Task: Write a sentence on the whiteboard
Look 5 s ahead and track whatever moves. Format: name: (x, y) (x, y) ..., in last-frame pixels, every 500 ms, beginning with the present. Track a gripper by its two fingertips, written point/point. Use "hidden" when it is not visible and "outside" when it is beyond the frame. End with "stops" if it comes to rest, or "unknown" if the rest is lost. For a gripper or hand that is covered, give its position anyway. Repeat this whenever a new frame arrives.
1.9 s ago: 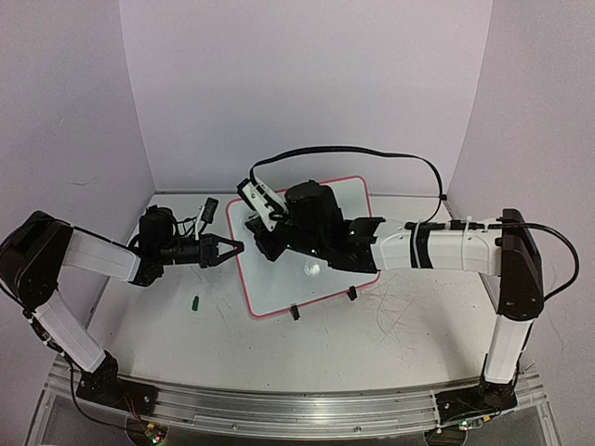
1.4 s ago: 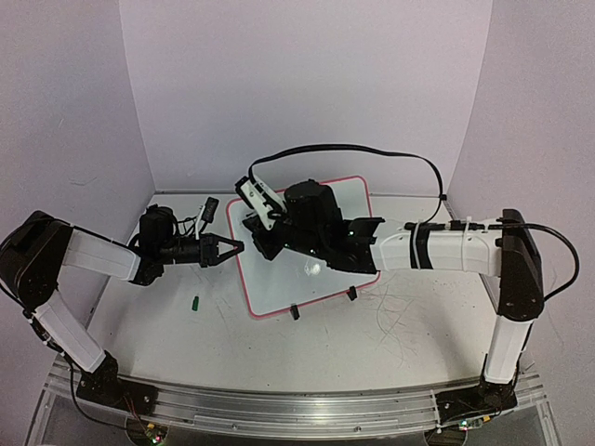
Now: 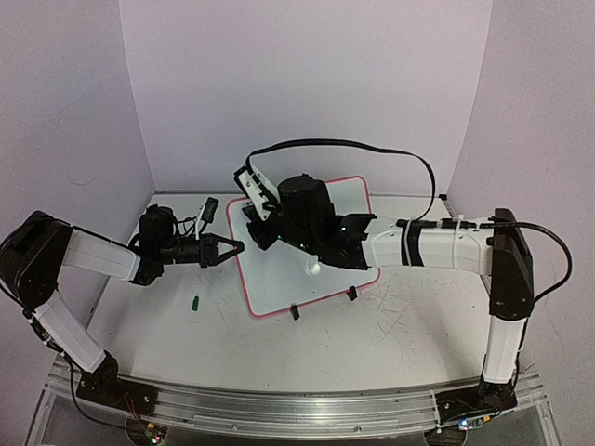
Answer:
green marker pen: (255, 214) (253, 214) (251, 215) (250, 214) (250, 213) (249, 214) (248, 215) (247, 217) (250, 223) (257, 225) (257, 227)
right gripper: (243, 210)/(247, 204) (241, 210)/(245, 205) (239, 211)/(243, 205) (237, 210)/(242, 205) (238, 209)/(242, 203) (237, 209)/(242, 204) (236, 211)/(241, 206) (235, 214)/(240, 208) (238, 220)/(242, 214) (245, 222)/(249, 216) (245, 223)/(250, 218)

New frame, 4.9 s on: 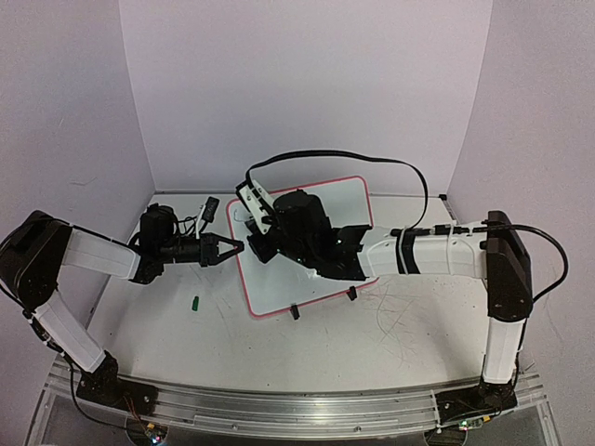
green marker pen: (258, 227) (255, 228) (254, 227) (258, 224) (264, 213) (263, 213) (261, 214) (259, 217) (259, 222) stops
right gripper: (245, 223)/(250, 217) (243, 224)/(248, 219) (242, 224)/(247, 218) (246, 221)/(251, 215) (252, 209)/(257, 203) (250, 210)/(255, 204) (249, 210)/(253, 205) (248, 213)/(252, 208) (248, 219)/(252, 213) stops

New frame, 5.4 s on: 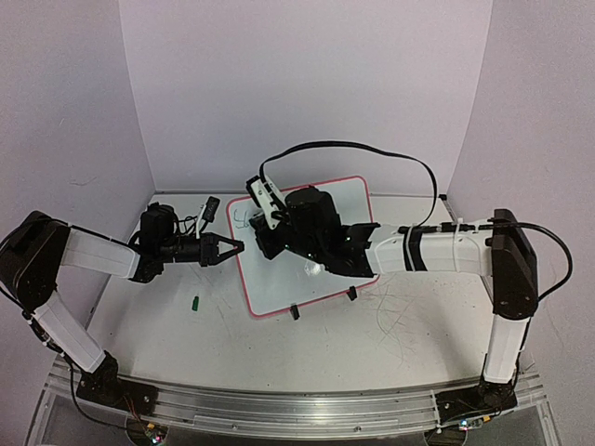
green marker pen: (260, 224) (260, 211) (257, 214) (259, 215) (269, 212) (268, 208) (267, 211) (267, 212) (266, 214) (264, 224) (271, 218)
right gripper: (249, 221)/(254, 216) (247, 207)/(252, 202) (245, 210)/(250, 205) (247, 211)/(252, 205) (256, 208)/(261, 202) (256, 204)/(261, 199) (255, 207)/(260, 202) (255, 208)/(259, 203) (255, 211)/(259, 205) (253, 220)/(258, 214) (259, 214)/(264, 209)

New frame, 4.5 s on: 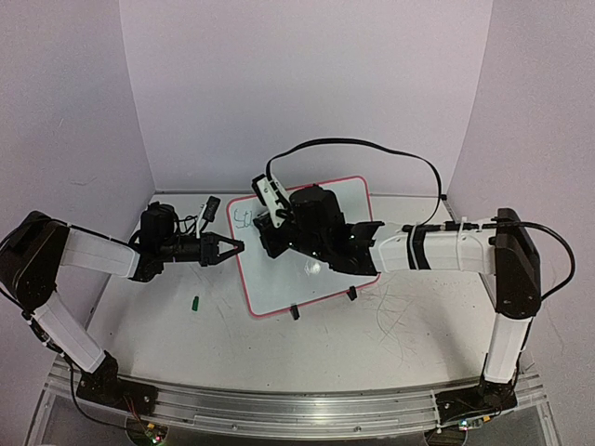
green marker pen: (264, 224) (271, 218) (277, 213) (285, 206) (278, 206) (277, 207) (274, 210) (273, 216) (274, 218) (274, 214) (274, 210)
right gripper: (253, 220)/(258, 215) (259, 215)/(263, 209) (265, 209)/(269, 203) (272, 203)/(277, 197) (266, 203)/(271, 197) (265, 203)/(270, 198) (262, 206)/(267, 201) (262, 212)/(266, 207) (263, 214)/(268, 209) (263, 210)/(268, 204) (263, 206)/(268, 200)

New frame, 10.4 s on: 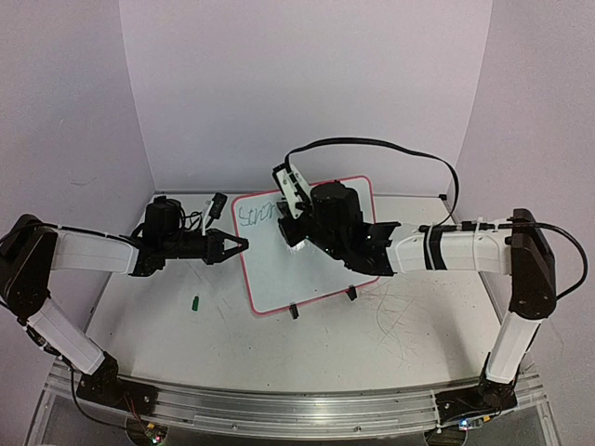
green marker pen: (286, 208) (289, 214) (296, 211) (295, 207) (295, 204) (293, 212) (295, 213) (298, 206) (298, 203) (300, 210) (298, 222)
right gripper: (276, 203)/(281, 198) (280, 209)/(284, 203) (285, 207)/(290, 202) (285, 203)/(290, 197) (284, 201)/(289, 195) (283, 208)/(288, 203) (285, 210)/(290, 204) (289, 203)/(294, 197) (289, 199)/(294, 193) (291, 206)/(295, 201) (289, 219)/(294, 213)

